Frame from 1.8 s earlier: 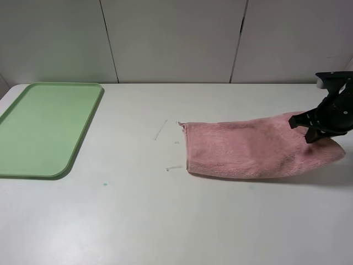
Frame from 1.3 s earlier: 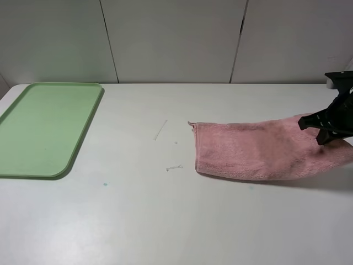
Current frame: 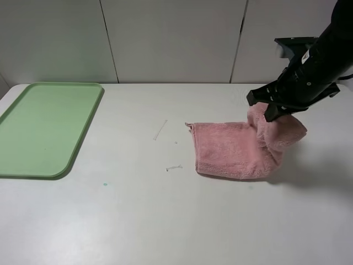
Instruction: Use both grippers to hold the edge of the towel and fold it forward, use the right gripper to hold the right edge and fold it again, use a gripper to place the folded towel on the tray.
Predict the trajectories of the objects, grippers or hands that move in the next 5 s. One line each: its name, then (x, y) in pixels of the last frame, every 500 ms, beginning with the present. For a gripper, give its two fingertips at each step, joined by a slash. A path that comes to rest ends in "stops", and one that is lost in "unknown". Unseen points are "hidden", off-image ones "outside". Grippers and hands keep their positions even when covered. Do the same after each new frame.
pink towel: (247, 145) (236, 145) (233, 148) (232, 151) (229, 151) (224, 150) stops
right gripper: (268, 121)/(272, 120) (245, 121)/(249, 120) (238, 129)/(242, 128) (233, 137)/(237, 136) (223, 136)/(228, 135) (208, 136)/(243, 133) (205, 136)/(245, 133) (204, 134)/(244, 131) (207, 135)/(248, 132) (237, 136)/(282, 125) (282, 151)/(325, 154)

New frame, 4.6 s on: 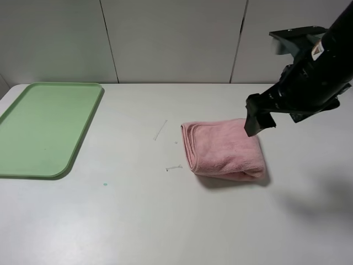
right gripper: (249, 136)/(296, 122) (294, 157)/(337, 167) (323, 178)/(352, 191) outside outside outside outside outside outside outside outside

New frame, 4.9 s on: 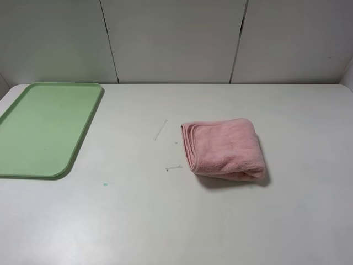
pink towel: (223, 150) (223, 150) (223, 150) (223, 150) (223, 150) (223, 150) (225, 150) (228, 151) (232, 151) stops
left gripper: outside (34, 126)/(0, 136) (81, 128)/(38, 138) (131, 128)/(89, 134) (173, 134)/(134, 135) (205, 148)/(170, 142) (212, 159)/(182, 151) (223, 155)/(192, 149) (229, 153)/(201, 150) (221, 155)/(210, 154) (218, 155)/(213, 155)

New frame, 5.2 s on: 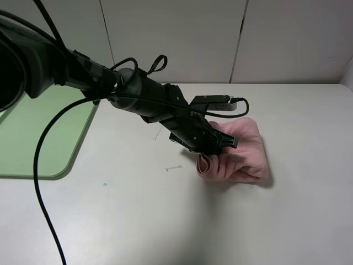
pink towel: (234, 151) (222, 152) (200, 142) (173, 129) (143, 122) (105, 118) (75, 115) (58, 114) (45, 115) (38, 118) (37, 121)
left gripper: (218, 155)/(212, 155) (210, 154)/(204, 153) (189, 142)/(184, 141) (163, 126)/(158, 125) (133, 116)/(129, 116) (95, 113)/(90, 113) (64, 111)/(59, 111) (47, 112)/(42, 112) (35, 113)/(30, 113) (32, 114)/(20, 114) (38, 114)/(11, 113)

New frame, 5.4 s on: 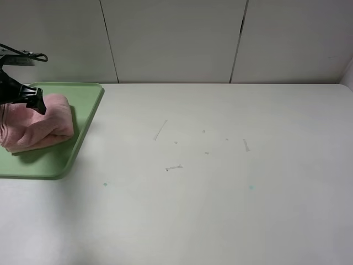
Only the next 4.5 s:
left gripper: (44, 114)/(4, 112) (37, 110)/(2, 108) (29, 107)/(0, 105) (17, 100)/(0, 99) (6, 94)/(0, 94) outside outside outside outside outside

